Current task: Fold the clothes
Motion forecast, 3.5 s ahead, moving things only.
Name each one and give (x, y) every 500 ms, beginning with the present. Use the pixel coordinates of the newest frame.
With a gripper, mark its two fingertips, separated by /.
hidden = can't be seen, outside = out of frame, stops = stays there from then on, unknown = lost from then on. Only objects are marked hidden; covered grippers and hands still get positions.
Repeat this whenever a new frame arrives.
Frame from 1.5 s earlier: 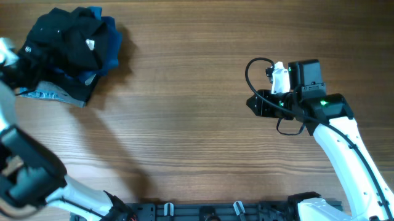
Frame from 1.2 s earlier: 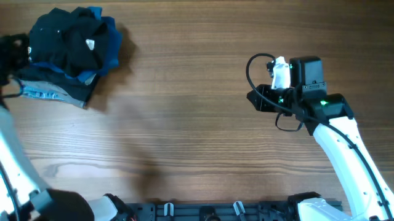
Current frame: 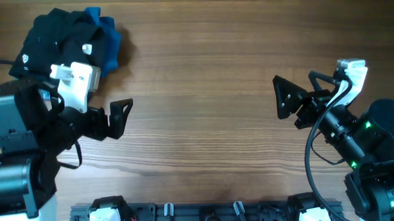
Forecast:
robot's left gripper: (93, 89)/(131, 101) (91, 90)/(130, 102) (91, 91)/(130, 103) (91, 91)/(130, 103) (91, 91)/(130, 103) (92, 118)/(132, 132) (95, 106)/(135, 116) (116, 113)/(149, 125)
robot's right gripper: (275, 78)/(309, 74) (278, 79)/(314, 74) (271, 121)/(307, 108) (267, 118)/(300, 110) stops

